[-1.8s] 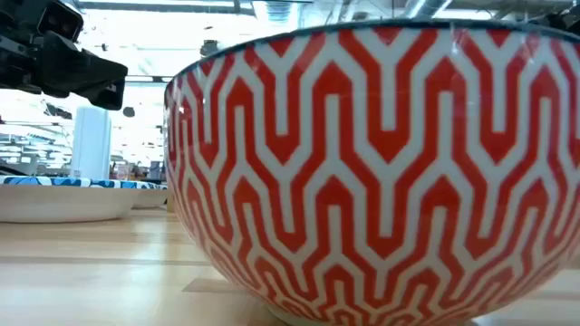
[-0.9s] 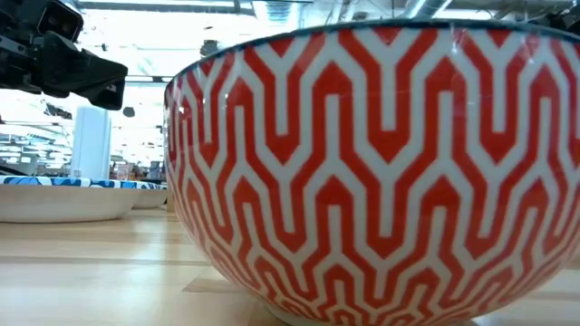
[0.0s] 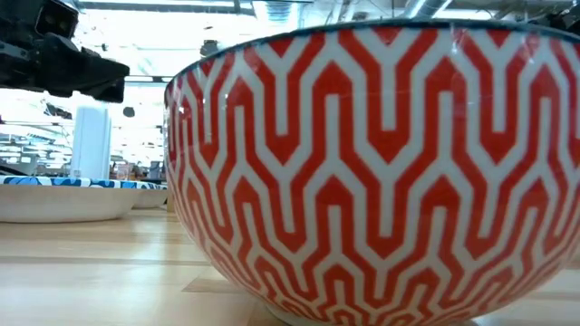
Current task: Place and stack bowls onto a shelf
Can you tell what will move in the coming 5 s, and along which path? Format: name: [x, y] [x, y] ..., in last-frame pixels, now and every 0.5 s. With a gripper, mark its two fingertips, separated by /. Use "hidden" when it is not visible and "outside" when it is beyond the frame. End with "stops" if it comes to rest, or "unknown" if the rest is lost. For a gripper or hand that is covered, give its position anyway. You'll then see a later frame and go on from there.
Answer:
robot's left gripper: [126, 71]/[126, 71] [151, 88]/[151, 88] [155, 79]/[155, 79] [179, 38]/[179, 38] [193, 42]/[196, 28] [185, 48]/[189, 34] [184, 49]/[189, 35] [192, 50]/[201, 39] [206, 61]/[219, 49] [210, 60]/[221, 47] [137, 123]/[152, 116]
robot's right gripper: [463, 96]/[461, 97] [463, 96]/[461, 97] [459, 58]/[458, 60] [442, 80]/[442, 82] [415, 70]/[416, 72] [443, 120]/[446, 121] [455, 154]/[470, 157] [438, 152]/[457, 156] [457, 163]/[478, 165] [487, 189]/[509, 190] [481, 186]/[501, 187]

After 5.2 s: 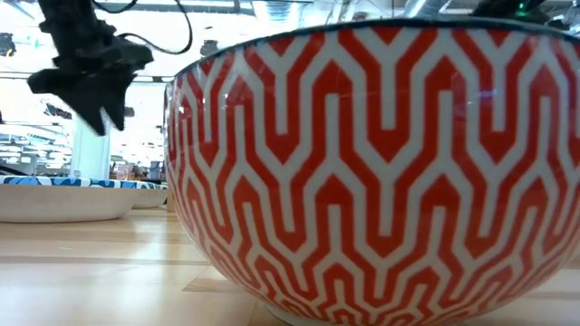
blue patterned paper bowl: [50, 199] [52, 199] [58, 199] [76, 187] [142, 97] [216, 53] hidden hidden hidden hidden hidden
robot's left gripper: [101, 137]/[117, 134] [46, 181]/[60, 182] [36, 205]/[50, 205] [72, 183]/[72, 183] [137, 82]/[137, 82] [195, 59]/[195, 58] [210, 99]/[210, 99] [217, 107]/[220, 105] [208, 97]/[221, 88] [184, 58]/[201, 48] [171, 34]/[184, 16]
robot's right gripper: [463, 168]/[482, 171] [431, 129]/[447, 134] [430, 128]/[446, 134] [427, 127]/[443, 133] [423, 126]/[437, 132] [411, 115]/[425, 123] [410, 116]/[424, 123] [412, 117]/[425, 124] [411, 116]/[424, 124] [403, 110]/[416, 119] [366, 66]/[375, 80]

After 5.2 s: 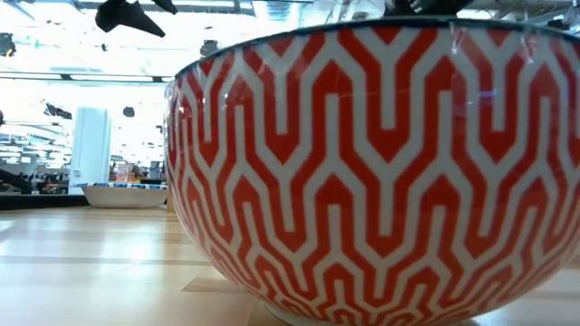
robot's left gripper: [167, 36]/[177, 16] [156, 80]/[168, 65] [136, 109]/[148, 96] [126, 126]/[134, 117] [155, 129]/[160, 108] [200, 141]/[214, 119] [207, 125]/[221, 99] [202, 130]/[216, 105] [203, 95]/[216, 64] outside [167, 25]/[178, 10]
robot's right gripper: [360, 53]/[368, 68] [363, 56]/[372, 71] [387, 77]/[399, 90] [400, 69]/[415, 85] [360, 127]/[378, 142] [376, 154]/[394, 165] [371, 192]/[399, 201] [364, 224]/[388, 232] [333, 114]/[335, 116] [282, 65]/[283, 66] [272, 93]/[276, 96]

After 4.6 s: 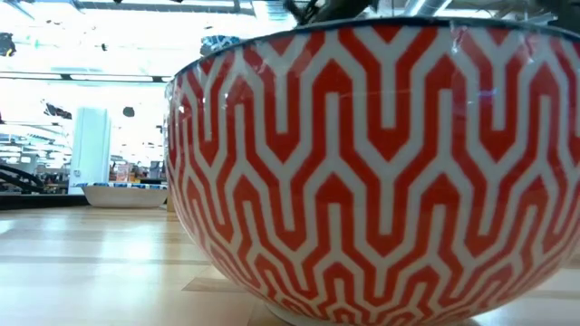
robot's left gripper: [185, 1]/outside [166, 25]/[176, 10] [165, 27]/[176, 13] [145, 49]/[158, 36] [3, 121]/[5, 106] [21, 156]/[22, 140] outside outside [42, 82]/[41, 82] [201, 28]/[201, 28] [222, 82]/[224, 80]
robot's right gripper: [276, 73]/[277, 74] [273, 91]/[277, 96] [282, 92]/[295, 101] [317, 79]/[330, 83] [366, 84]/[379, 88] [430, 135]/[445, 141] [424, 152]/[440, 160] [418, 149]/[436, 158] [430, 152]/[446, 159] [392, 125]/[409, 136] [393, 113]/[410, 125]

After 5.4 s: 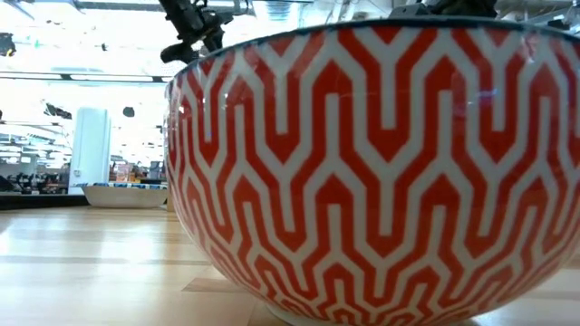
blue patterned paper bowl: [127, 195] [127, 195] [127, 195] [127, 195] [127, 195] [127, 195] [127, 195] [127, 195] [126, 194] [128, 185] [150, 140]
robot's left gripper: [212, 78]/[225, 70] [185, 64]/[198, 60] [171, 67]/[183, 62] [114, 120]/[130, 118] [104, 155]/[113, 155] [100, 166]/[112, 166] [96, 148]/[114, 149] [97, 164]/[117, 164] [74, 193]/[99, 197] [90, 191]/[95, 191] [118, 139]/[118, 139]
robot's right gripper: [399, 112]/[417, 124] [407, 114]/[425, 125] [399, 111]/[417, 123] [396, 116]/[414, 127] [380, 106]/[397, 121] [383, 100]/[400, 116] [385, 99]/[401, 116] [383, 106]/[397, 121] [388, 117]/[401, 129] [387, 120]/[400, 132] [375, 110]/[387, 124]

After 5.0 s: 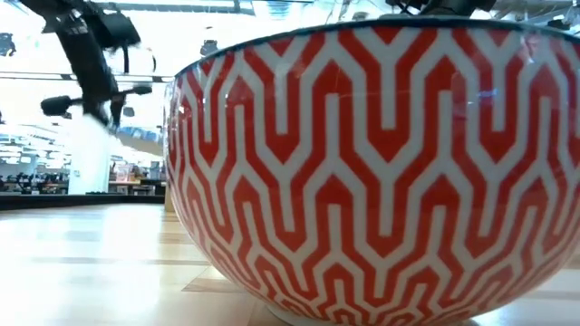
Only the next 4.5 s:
blue patterned paper bowl: [150, 140] [166, 31] [209, 23] [252, 15] [261, 16] hidden hidden hidden hidden hidden
robot's left gripper: [118, 139]/[118, 139] [138, 39]/[138, 39] [202, 15]/[202, 15] [227, 25]/[227, 25] [231, 21]/[231, 20] [195, 78]/[209, 67] [192, 59]/[206, 43] [188, 45]/[202, 29] [211, 57]/[227, 43] [219, 55]/[234, 39]
robot's right gripper: [375, 110]/[387, 124] [330, 24]/[337, 44] outside/[301, 10] outside/[295, 10] [295, 16]/[297, 20] [288, 84]/[288, 85] [286, 72]/[298, 90] [391, 98]/[411, 103] [472, 180]/[500, 179] [482, 216]/[506, 218]

